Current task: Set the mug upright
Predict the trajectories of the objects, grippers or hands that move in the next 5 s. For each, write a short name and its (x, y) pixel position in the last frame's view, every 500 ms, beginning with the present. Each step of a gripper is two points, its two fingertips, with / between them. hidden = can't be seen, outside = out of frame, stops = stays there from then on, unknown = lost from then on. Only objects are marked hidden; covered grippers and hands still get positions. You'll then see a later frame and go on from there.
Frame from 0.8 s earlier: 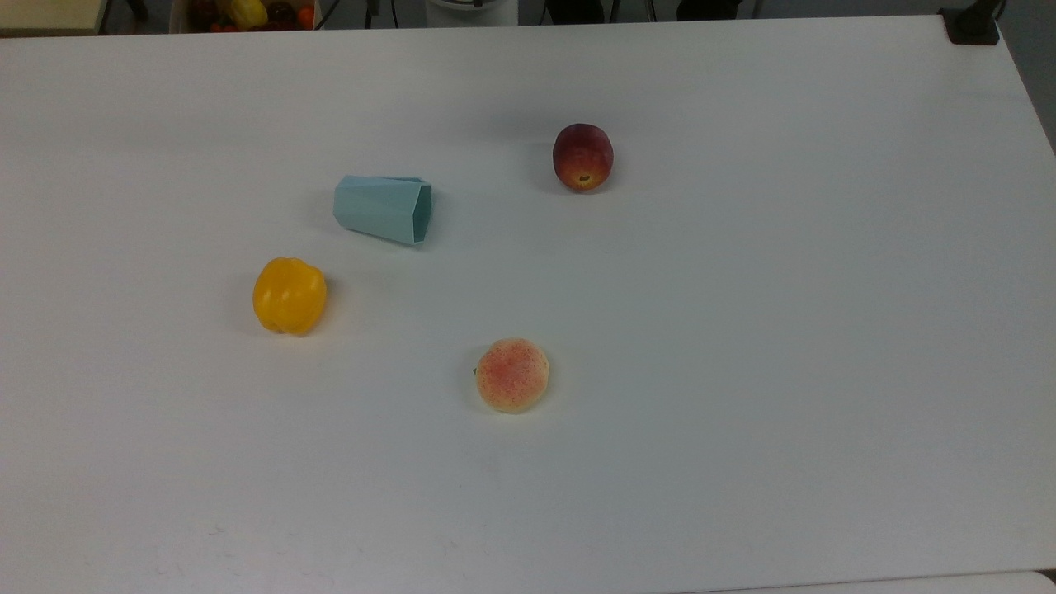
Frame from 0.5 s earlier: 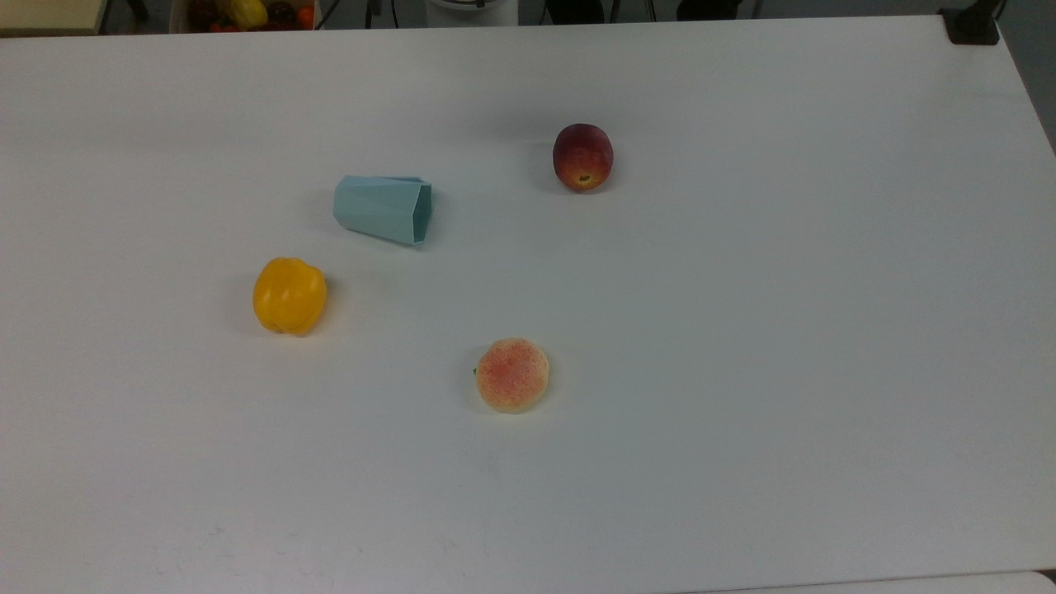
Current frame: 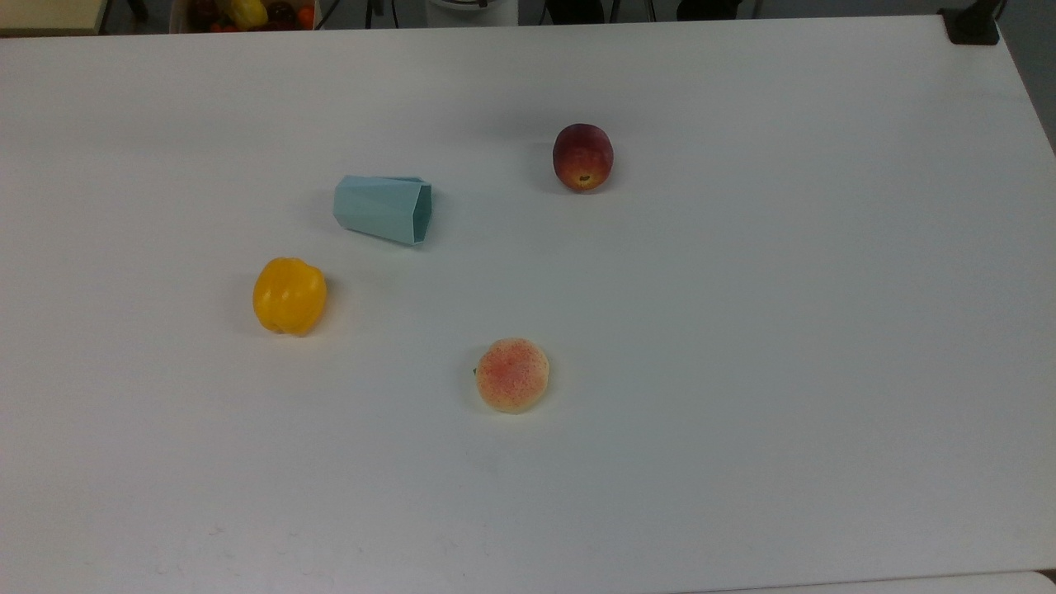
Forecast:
light blue hexagonal mug: (384, 210) (384, 210) (384, 210) (384, 210) (384, 210) (384, 210) (384, 210) (379, 207) (376, 199) (387, 189) (411, 162)
gripper: (385, 12)/(478, 5) (385, 12)/(478, 5) (381, 15)/(474, 9) (400, 37)/(490, 53) (424, 124)/(497, 159) (418, 182)/(481, 216) (394, 184)/(451, 216) (350, 176)/(404, 208) (343, 183)/(363, 195) (357, 178)/(361, 180) (375, 159)/(380, 161)

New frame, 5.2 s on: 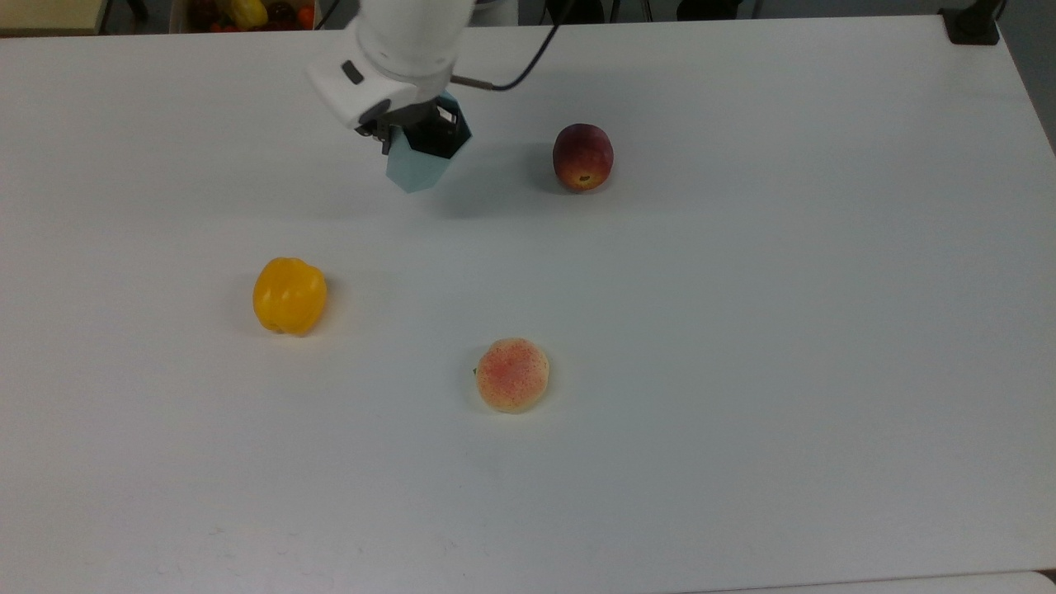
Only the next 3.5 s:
light blue hexagonal mug: (424, 145) (418, 157) (411, 185) (416, 205) stops
gripper: (389, 150)/(395, 151) (389, 174)/(395, 174) (387, 206)/(392, 205) (392, 225)/(398, 224) (361, 223)/(419, 211) (363, 128)/(445, 120) outside/(490, 2) (370, 28)/(464, 23)

